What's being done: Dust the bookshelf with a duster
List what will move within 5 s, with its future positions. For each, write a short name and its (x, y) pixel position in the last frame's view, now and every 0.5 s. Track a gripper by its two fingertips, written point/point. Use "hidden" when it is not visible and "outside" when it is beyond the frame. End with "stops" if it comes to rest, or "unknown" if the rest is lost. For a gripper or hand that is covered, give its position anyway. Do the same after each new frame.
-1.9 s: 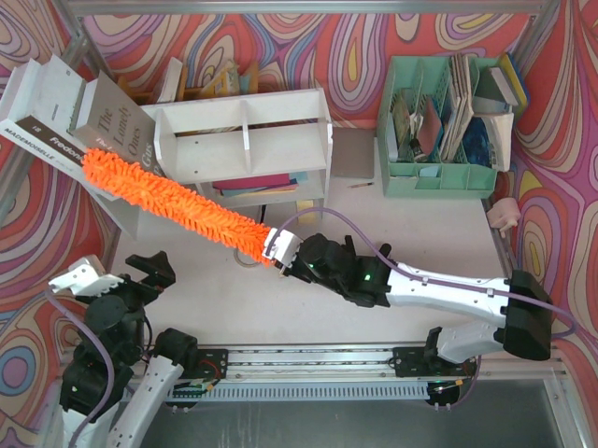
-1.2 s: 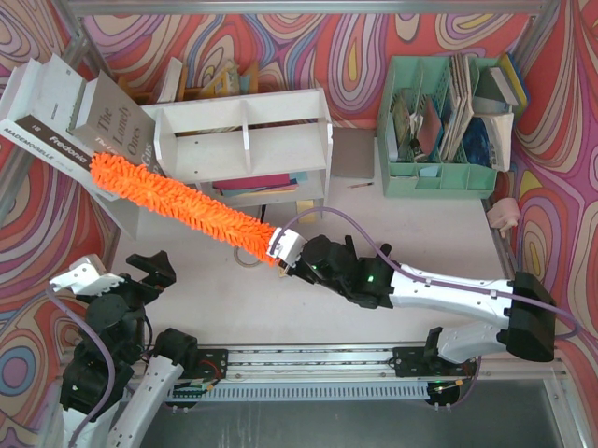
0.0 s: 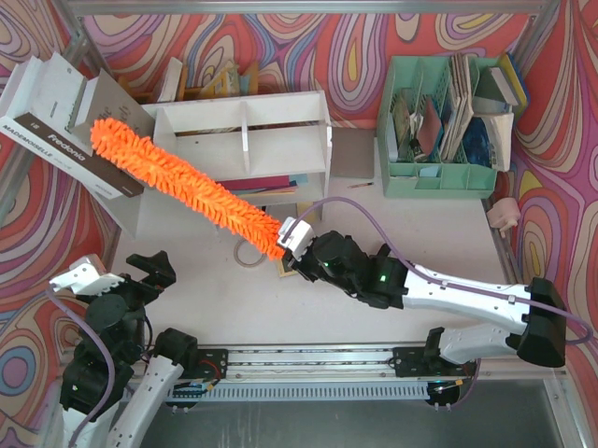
orange fluffy duster: (206, 199) (212, 198) (195, 163) (200, 162) (190, 162) (186, 179) (202, 174) (201, 171) (193, 169) (206, 163) (209, 161)
robot's right gripper: (287, 257)/(293, 248) (282, 261)/(288, 254) (265, 236)/(272, 229) (265, 234)/(272, 228) (257, 239)/(264, 232) (253, 256)/(260, 249) (264, 257)/(272, 251) (241, 246)/(250, 241) (205, 250)/(213, 248) (235, 246)/(245, 244) (211, 245)/(220, 243)

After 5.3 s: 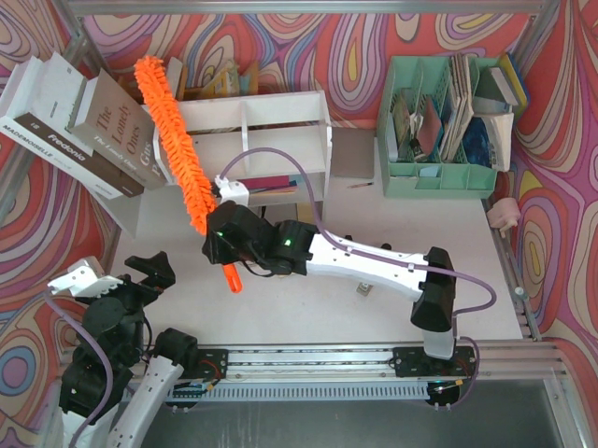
orange fluffy duster: (186, 167) (237, 156) (242, 148) (267, 147) (273, 147) (273, 146) (293, 140) stops
robot's right gripper: (205, 250)/(214, 247) (245, 238)/(254, 237) (245, 230)/(254, 229) (265, 229)/(274, 229) (261, 230)/(271, 230) (275, 226)/(284, 226) (276, 226)/(286, 226) (299, 217)/(309, 217) (275, 224)/(284, 224) (307, 222)/(316, 223) (298, 223)/(307, 224)

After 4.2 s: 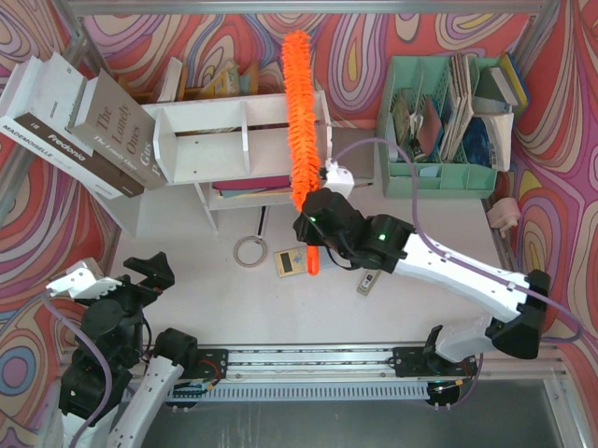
orange fluffy duster: (303, 145) (298, 143) (294, 141) (280, 142) (233, 193) (214, 223) (206, 229) (214, 230) (226, 230) (238, 230) (199, 231)
robot's right gripper: (296, 224)/(305, 225) (299, 225)/(308, 225) (312, 228)/(321, 229) (284, 236)/(293, 234) (248, 288)/(257, 284) (234, 308)/(243, 305) (220, 314)/(229, 311) (220, 310)/(229, 308) (211, 319)/(220, 315) (240, 310)/(250, 308) (211, 317)/(221, 314)

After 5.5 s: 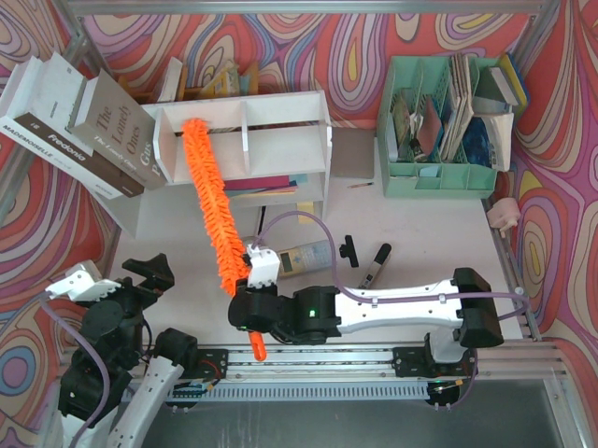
orange fluffy duster: (222, 230) (231, 231) (199, 231) (239, 226) (231, 229) (234, 226) (226, 225) (204, 227) (221, 224) (242, 224) (238, 227)
robot's right gripper: (233, 311)/(242, 309) (239, 310)/(249, 308) (213, 313)/(223, 310) (242, 305)/(251, 304) (238, 308)/(248, 306) (220, 311)/(230, 308) (238, 305)/(248, 303) (220, 312)/(229, 308) (229, 305)/(238, 303) (240, 302)/(249, 301) (236, 305)/(246, 305)

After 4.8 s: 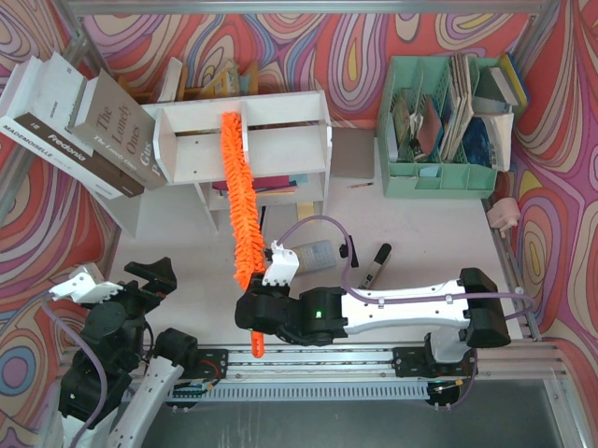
orange fluffy duster: (246, 226) (225, 229) (217, 230) (222, 229) (210, 231) (207, 231) (225, 229) (232, 227) (228, 227) (237, 226) (224, 225)
robot's right gripper: (240, 303)/(249, 303) (217, 309)/(226, 308) (231, 304)/(240, 304) (212, 311)/(221, 309) (226, 308)/(235, 307) (229, 305)/(238, 304) (220, 309)/(230, 308) (241, 302)/(250, 302) (212, 310)/(221, 308) (242, 301)/(251, 301) (217, 309)/(226, 307)

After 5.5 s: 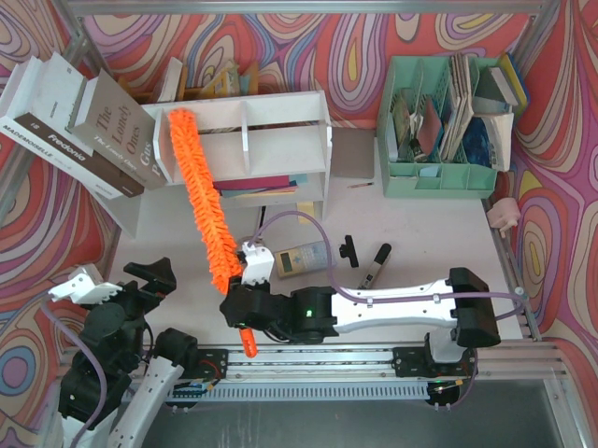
orange fluffy duster: (212, 223) (221, 185) (258, 196) (270, 208) (262, 213) (262, 221) (264, 225) (270, 229) (283, 229) (281, 226) (265, 227)
robot's right gripper: (222, 307)/(231, 305) (231, 295)/(242, 291) (272, 288)/(282, 287) (264, 294)/(274, 293) (258, 300)/(267, 298) (261, 311)/(271, 310) (254, 321)/(264, 319) (275, 313)/(284, 312) (269, 308)/(278, 307) (291, 298)/(301, 299) (265, 304)/(275, 304)

